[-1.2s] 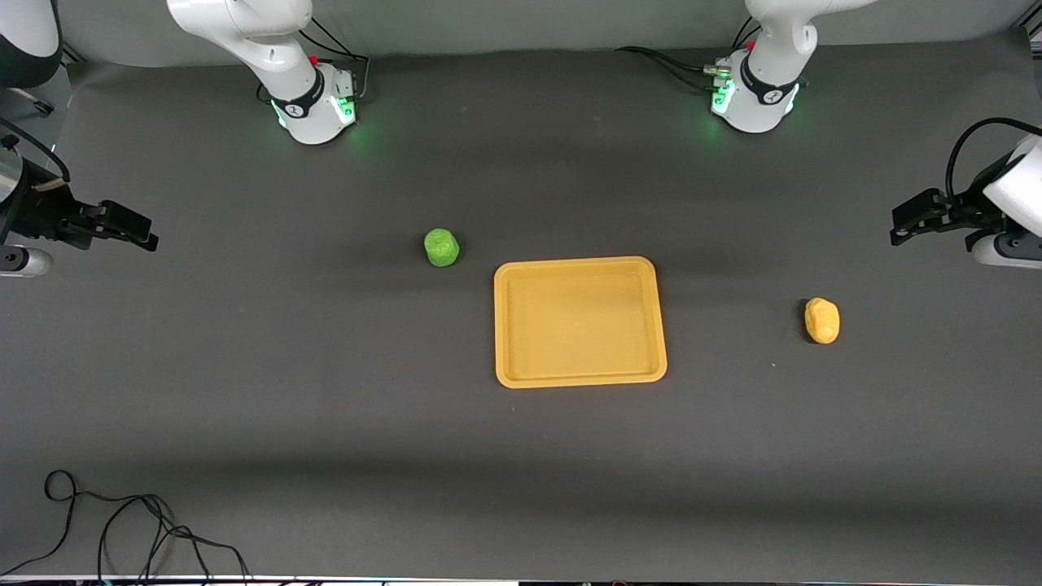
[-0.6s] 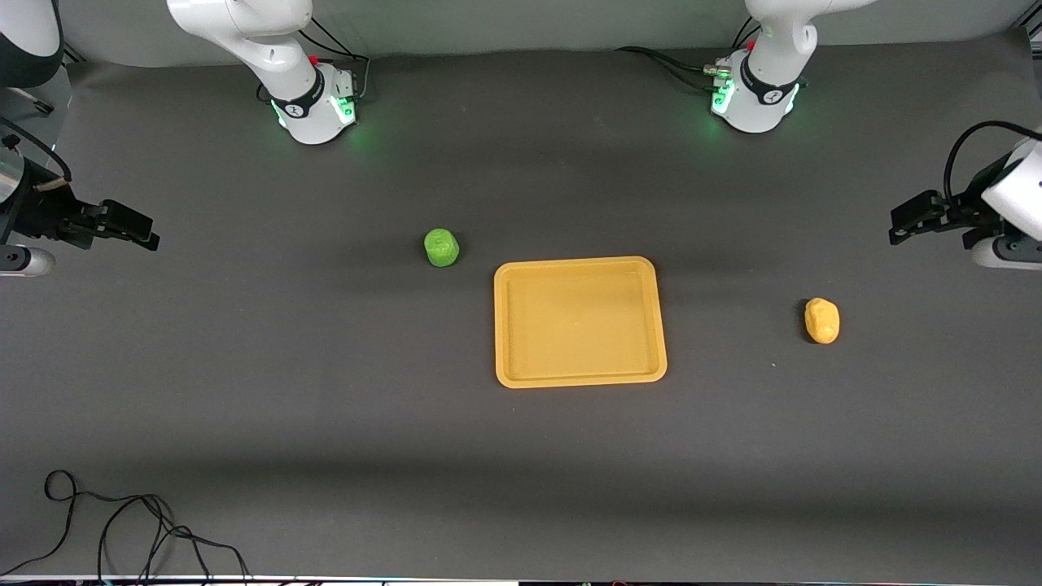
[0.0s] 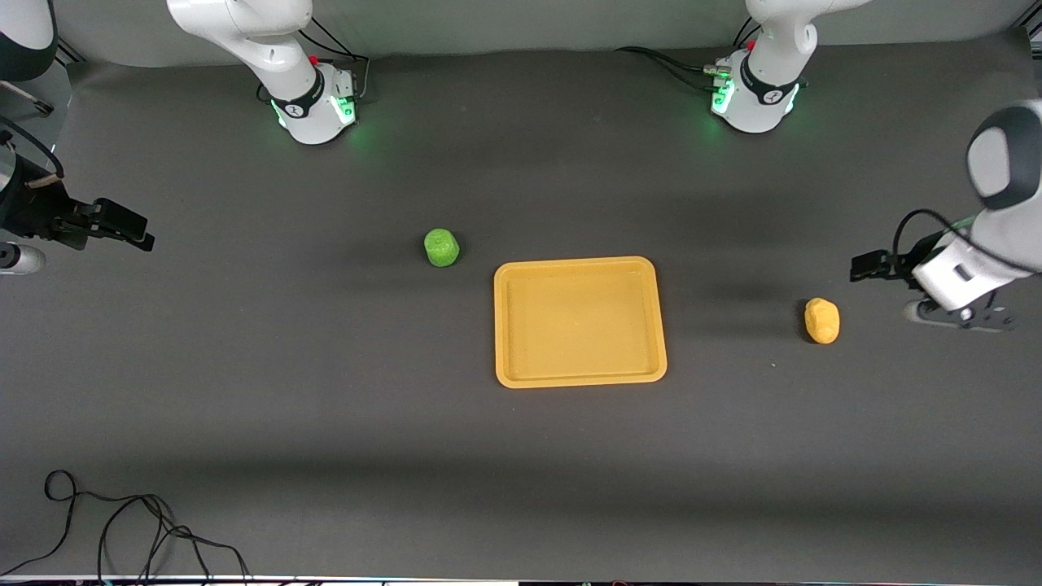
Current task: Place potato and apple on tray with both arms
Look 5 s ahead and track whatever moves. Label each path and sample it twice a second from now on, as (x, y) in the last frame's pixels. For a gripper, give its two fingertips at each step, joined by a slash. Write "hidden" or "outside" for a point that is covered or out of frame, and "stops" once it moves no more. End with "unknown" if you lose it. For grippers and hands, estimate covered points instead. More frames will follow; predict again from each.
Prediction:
green apple: (441, 247) (441, 247) (441, 247) (441, 247) (441, 247) (441, 247) (441, 247) (441, 247) (436, 250) (413, 248) (418, 243)
yellow potato: (822, 321) (822, 321) (822, 321) (804, 324) (741, 322) (648, 315) (636, 313) stops
robot's left gripper: (855, 276)/(910, 282) (799, 293)/(842, 300) (801, 306)/(843, 316) (803, 325)/(829, 330) (713, 321)/(742, 321) (630, 315)/(657, 315) (618, 314)/(655, 315) (672, 328)/(719, 327) (845, 279)/(908, 280) (916, 239)/(990, 238) (882, 229)/(946, 232)
robot's right gripper: (88, 244)/(149, 245) (100, 244)/(162, 244) (254, 210)/(313, 209) (364, 155)/(417, 155) (386, 152)/(435, 150) (396, 200)/(440, 199) (414, 231)/(455, 230) (415, 248)/(454, 247) (427, 254)/(454, 253) (386, 247)/(419, 249) (386, 235)/(425, 237)

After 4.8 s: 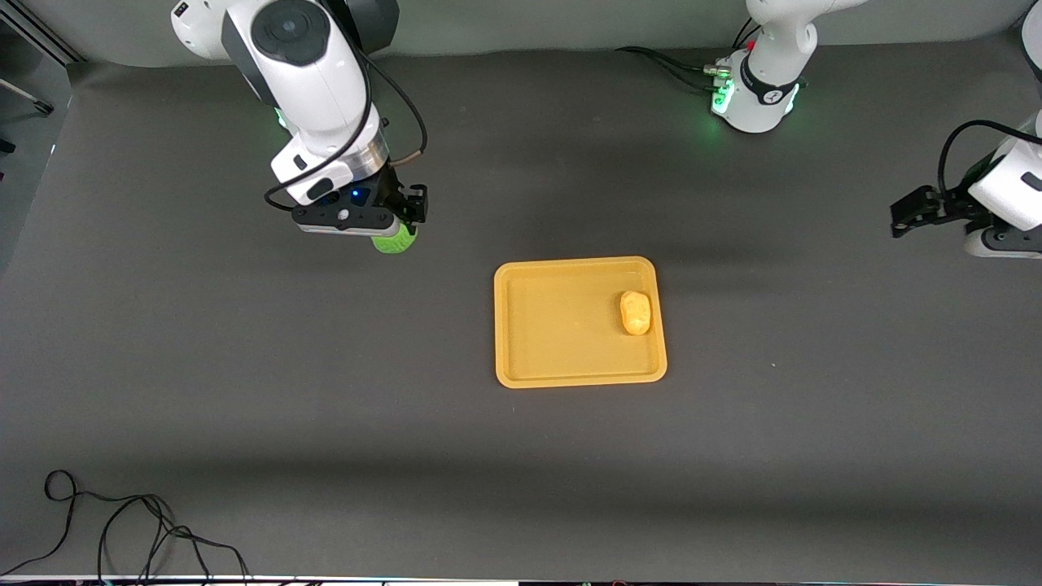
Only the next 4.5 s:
green apple: (392, 233) (468, 260) (560, 269) (573, 306) (570, 319) stops
robot's left gripper: (899, 231)/(967, 232) (881, 227)/(945, 230) (890, 232)/(956, 237) (890, 235)/(956, 241) (891, 248)/(958, 255) (883, 240)/(951, 249) (887, 239)/(955, 248) (892, 240)/(961, 247) stops
robot's right gripper: (372, 228)/(410, 230) (446, 254)/(485, 258) (552, 263)/(586, 267) (557, 309)/(587, 313) (552, 318)/(589, 322) (537, 295)/(587, 303) (420, 253)/(482, 264) (220, 247)/(282, 255) (85, 263)/(149, 263) (76, 255)/(140, 254)

